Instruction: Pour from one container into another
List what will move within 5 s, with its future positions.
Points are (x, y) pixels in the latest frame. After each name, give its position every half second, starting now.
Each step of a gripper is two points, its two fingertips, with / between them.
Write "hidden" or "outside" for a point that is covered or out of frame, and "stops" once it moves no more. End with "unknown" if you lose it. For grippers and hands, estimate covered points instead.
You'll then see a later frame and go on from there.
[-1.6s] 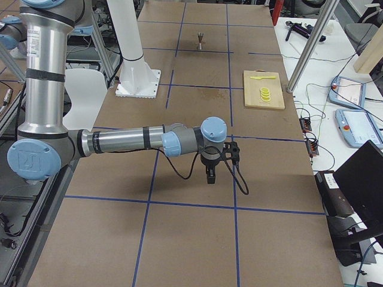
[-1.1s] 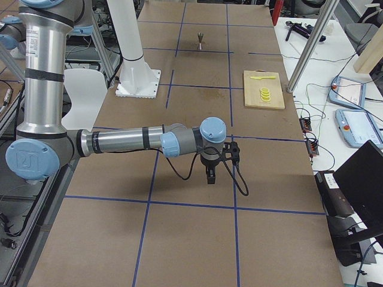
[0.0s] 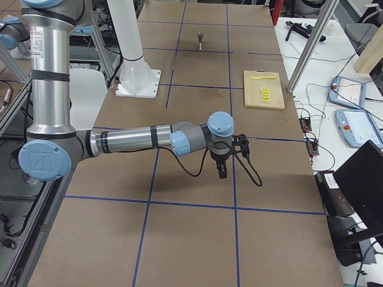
robot's left gripper: outside (225, 3)/(220, 7) (221, 12)/(216, 17) (212, 14)/(210, 19) (206, 18)/(206, 23) (201, 22)/(201, 27) (200, 29)/(199, 35) (199, 34)/(198, 41) (199, 38)/(198, 44) (199, 40)/(198, 47) (199, 41)/(198, 47)
robot's right gripper: (218, 157)/(222, 176) (216, 153)/(222, 170) (216, 149)/(221, 166) (215, 147)/(221, 164) (213, 146)/(220, 164) stops

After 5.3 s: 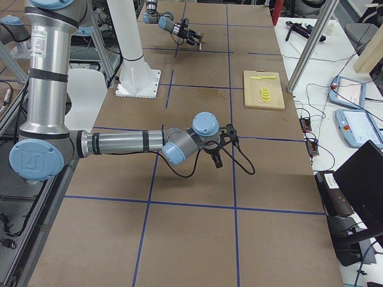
steel jigger: (200, 41) (200, 41) (200, 41) (200, 41) (201, 40) (203, 39) (206, 34) (207, 35) (208, 37) (208, 40) (209, 43)
robot's left gripper: (199, 42)/(198, 47) (199, 43)/(198, 49) (200, 44)/(199, 49) (200, 44)/(200, 49) (201, 45)/(201, 46) (203, 43)/(203, 44) (207, 37)/(207, 38) (208, 38)/(208, 39) (208, 39)/(208, 40) (209, 43)/(209, 44) (210, 48)/(209, 49)
robot's right gripper: (212, 146)/(218, 164) (212, 146)/(218, 164) (212, 146)/(218, 164) (212, 146)/(218, 164) (212, 147)/(219, 164) (212, 147)/(218, 164) (212, 148)/(218, 165) (212, 148)/(218, 166) (212, 148)/(219, 165) (215, 141)/(221, 157) (211, 119)/(215, 133)

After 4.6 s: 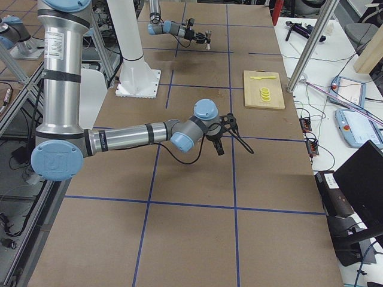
steel jigger: (208, 40) (209, 43) (209, 46) stops
robot's left gripper: (209, 43)/(209, 45) (210, 49)/(210, 50) (211, 52)/(211, 54) stops
robot's right gripper: (215, 138)/(221, 153) (209, 116)/(213, 131) (202, 112)/(204, 126) (198, 116)/(198, 129) (190, 121)/(190, 133) (189, 126)/(189, 138) (189, 128)/(189, 140) (190, 130)/(189, 142) (193, 131)/(193, 142) (196, 132)/(196, 143) (199, 133)/(199, 143)

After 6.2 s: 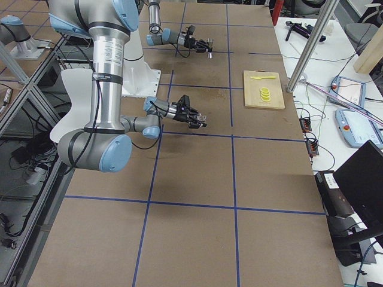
steel jigger: (210, 49) (209, 50) (207, 51) (206, 53) (204, 56) (203, 59) (203, 64) (202, 68) (202, 70) stops
small clear glass cup: (202, 120) (205, 100) (206, 85) (204, 75) (202, 64) (203, 60) (205, 59) (208, 58) stops
robot's left gripper: (211, 52)/(210, 54) (210, 54)/(209, 56) (210, 54)/(209, 56) (208, 56)/(207, 58) (206, 58)/(206, 60) (205, 63)/(203, 65) (204, 69)/(202, 71) (204, 73)/(203, 75) (205, 75)/(203, 77) stops
robot's right gripper: (208, 114)/(210, 120) (211, 95)/(213, 101) (209, 86)/(211, 91) (205, 75)/(207, 80) (203, 66)/(206, 71) (205, 61)/(207, 65) (210, 61)/(212, 64) stops

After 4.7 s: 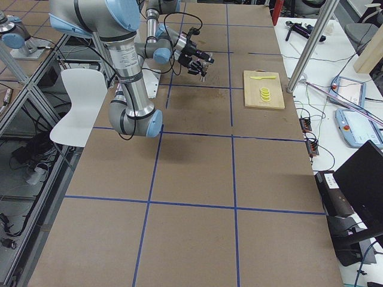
robot's right gripper: (211, 62)/(214, 62) (211, 63)/(214, 63) (211, 64)/(215, 63) (212, 64)/(215, 62) (212, 63)/(216, 60) (213, 62)/(217, 59) (214, 62)/(218, 58) (214, 60)/(218, 55) (215, 58)/(219, 53) stops

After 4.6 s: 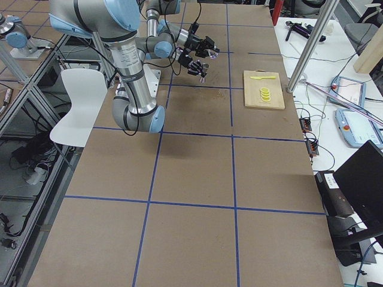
steel jigger: (203, 73) (204, 72) (206, 64) (207, 50) (207, 41) (206, 36) (205, 31) (204, 32) (203, 33) stops
small clear glass cup: (212, 54) (212, 53) (213, 62) (214, 80) (215, 89) stops
robot's left gripper: (206, 77)/(204, 79) (206, 76)/(205, 78) (208, 70)/(207, 72) (208, 59)/(207, 60) (209, 42)/(208, 43) (207, 34)/(206, 35) (205, 34)/(204, 36) (205, 35)/(204, 36) (204, 36)/(204, 37) stops
robot's right gripper: (215, 57)/(219, 52) (215, 55)/(219, 52) (214, 62)/(217, 65) (216, 82)/(219, 86) (217, 92)/(219, 96) stops

